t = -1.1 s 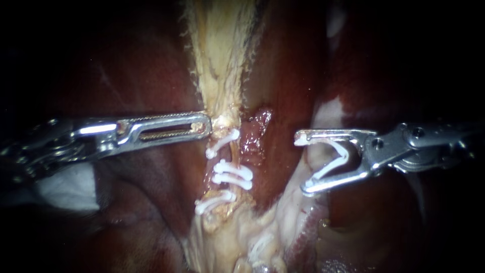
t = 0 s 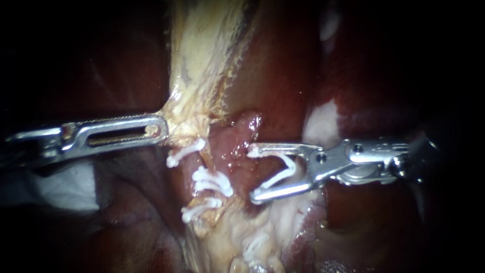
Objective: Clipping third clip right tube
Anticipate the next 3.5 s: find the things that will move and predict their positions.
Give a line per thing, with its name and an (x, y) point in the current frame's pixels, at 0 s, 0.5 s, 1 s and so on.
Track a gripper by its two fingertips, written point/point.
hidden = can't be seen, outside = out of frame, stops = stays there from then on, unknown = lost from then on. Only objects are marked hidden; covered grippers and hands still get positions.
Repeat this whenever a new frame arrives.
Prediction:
white surgical clip: (274, 170) (230, 168) (210, 176) (204, 186) (202, 181) (203, 163) (200, 151) (199, 144)
right gripper: (249, 149)/(252, 199) (207, 148)/(207, 196) (189, 155)/(188, 202) (180, 168)/(180, 215) (176, 165)/(177, 210) (175, 150)/(179, 186) (174, 149)/(175, 166) (174, 148)/(172, 155)

